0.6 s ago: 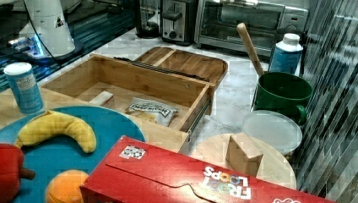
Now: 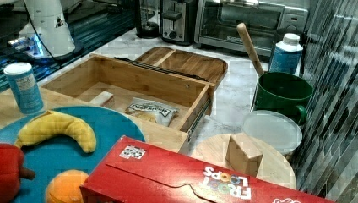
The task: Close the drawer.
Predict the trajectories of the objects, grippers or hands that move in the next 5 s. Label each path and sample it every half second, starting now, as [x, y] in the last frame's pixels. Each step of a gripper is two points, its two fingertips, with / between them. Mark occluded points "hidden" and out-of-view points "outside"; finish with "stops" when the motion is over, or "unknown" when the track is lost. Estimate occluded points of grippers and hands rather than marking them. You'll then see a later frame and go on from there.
wooden drawer with black handle: [133, 99] [133, 99] [133, 99] [133, 99] [133, 99] [133, 99] [133, 100] [129, 104] [117, 117] [105, 130] [87, 149]
white chip bag: [151, 113] [151, 113] [151, 113] [151, 113] [151, 113] [151, 113] [150, 113] [147, 118] [140, 126] hidden hidden
black robot gripper: outside outside outside outside outside outside [161, 70]/[164, 71] [157, 75]/[160, 75] [147, 84]/[150, 86] [137, 96]/[141, 98] [121, 113]/[125, 114]

